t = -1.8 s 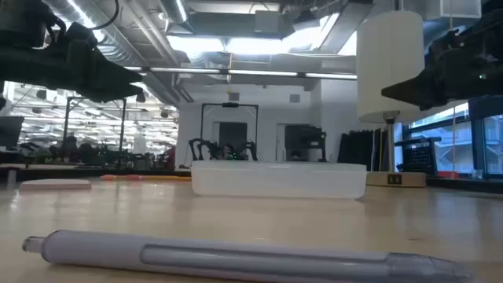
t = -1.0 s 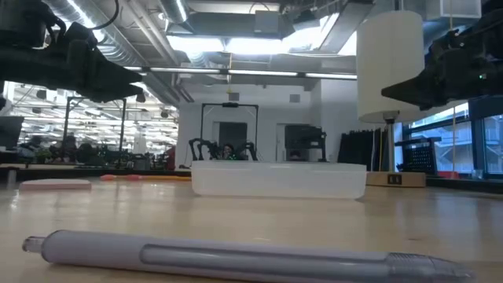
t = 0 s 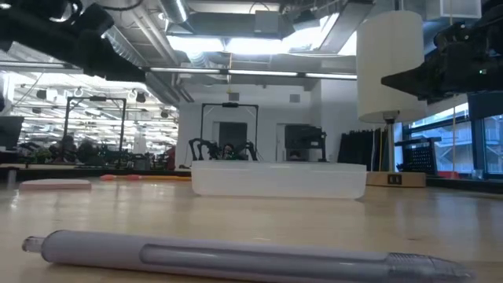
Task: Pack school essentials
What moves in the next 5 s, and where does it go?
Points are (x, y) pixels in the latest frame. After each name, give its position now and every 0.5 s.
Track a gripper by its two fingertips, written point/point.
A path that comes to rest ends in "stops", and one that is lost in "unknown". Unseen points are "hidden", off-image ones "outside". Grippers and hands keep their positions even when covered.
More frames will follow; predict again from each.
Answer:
robot's left gripper: (146, 82)/(145, 77) (140, 87)/(138, 80) (151, 92)/(152, 84) (145, 121)/(153, 115) (136, 142)/(147, 140) (137, 142)/(146, 141) (139, 140)/(145, 142) (134, 155)/(134, 157) (140, 170)/(139, 176) (134, 178)/(135, 181) (133, 178)/(135, 181)

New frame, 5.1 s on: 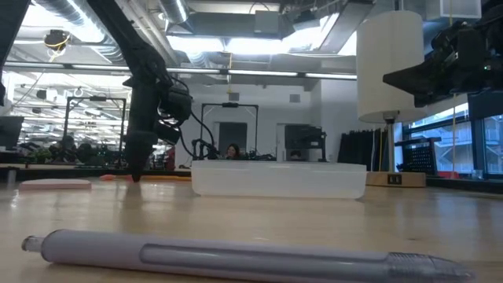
orange pencil with pink eraser cap: (165, 178) (165, 178) (165, 178) (167, 177) (172, 176) (180, 160) (205, 137) (235, 112) (264, 87) (274, 121) (267, 142)
robot's left gripper: (133, 179)/(134, 181) (131, 179)/(132, 181) (130, 181)/(130, 182) (128, 182)/(128, 182) (142, 175)/(142, 175) (145, 164)/(145, 164) (150, 119)/(150, 119) (181, 101)/(181, 100) (222, 110)/(222, 110) (227, 152)/(227, 152) (215, 166)/(215, 166)
robot's right gripper: (385, 79)/(385, 79) (385, 79)/(385, 79) (385, 79)/(385, 79) (385, 79)/(385, 79) (389, 59)/(388, 60) (387, 42)/(387, 42) (391, 40)/(391, 40) (413, 34)/(413, 34) (424, 42)/(424, 42) stops

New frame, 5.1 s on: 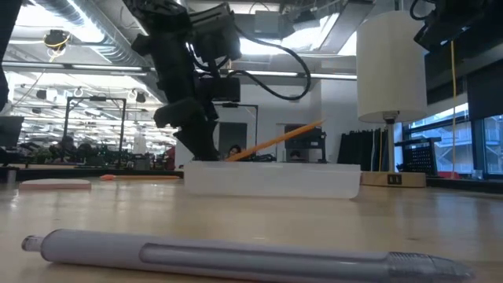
robot's left gripper: (212, 167)/(212, 167) (213, 167)/(212, 167) (213, 166)/(212, 168) (212, 161)/(211, 163) (181, 126)/(180, 125) (100, 75)/(101, 71) (81, 80)/(83, 78) (82, 81)/(84, 79) (77, 100)/(81, 98) (63, 138)/(67, 136) (56, 151)/(69, 150)
robot's right gripper: (424, 42)/(423, 43) (424, 42)/(423, 43) (424, 42)/(423, 43) (424, 42)/(424, 43) (415, 42)/(415, 43) (405, 23)/(405, 23) (406, 17)/(406, 18) stops

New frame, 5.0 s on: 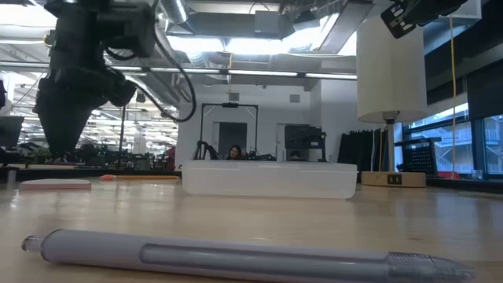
pink eraser: (55, 185) (55, 185) (55, 185) (57, 185) (59, 185) (59, 182) (72, 176) (104, 151) (154, 109) (207, 89) (222, 124)
robot's left gripper: (56, 151)/(69, 150) (54, 165)/(64, 167) (53, 178)/(53, 185) (59, 181)/(59, 189) (66, 183)/(68, 189) (65, 184)/(67, 189) (70, 184)/(77, 186) (104, 164)/(110, 161) (165, 115)/(168, 103) (217, 102)/(218, 92) (233, 137)/(235, 136)

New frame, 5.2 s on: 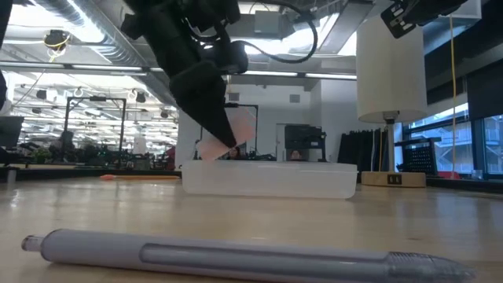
pink eraser: (227, 138) (225, 143) (223, 148) (221, 153) hidden hidden hidden hidden hidden hidden hidden
robot's left gripper: (231, 143)/(233, 144) (231, 144)/(231, 146) (228, 155)/(225, 158) (225, 157)/(223, 161) (226, 156)/(223, 162) (221, 130)/(217, 123) (208, 78)/(198, 53) (207, 72)/(199, 48) (207, 73)/(201, 52) stops
robot's right gripper: (408, 18)/(406, 18) (407, 18)/(406, 18) (408, 18)/(406, 19) (408, 18)/(406, 19) (408, 18)/(406, 19) (408, 18)/(406, 19) (406, 16)/(405, 17) (388, 3)/(387, 4) (470, 12)/(470, 12) outside outside

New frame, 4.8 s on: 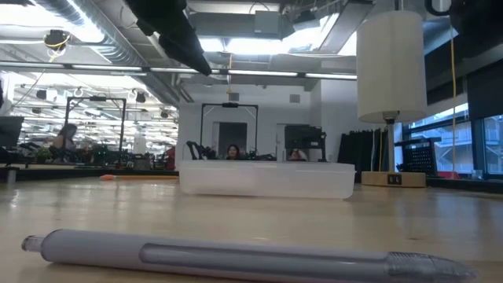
red-handled scissors: hidden hidden hidden hidden hidden hidden (497, 192) (488, 189) (478, 186) (451, 169) (411, 142)
robot's right gripper: outside outside outside outside outside outside outside outside outside outside (495, 159)/(494, 160)

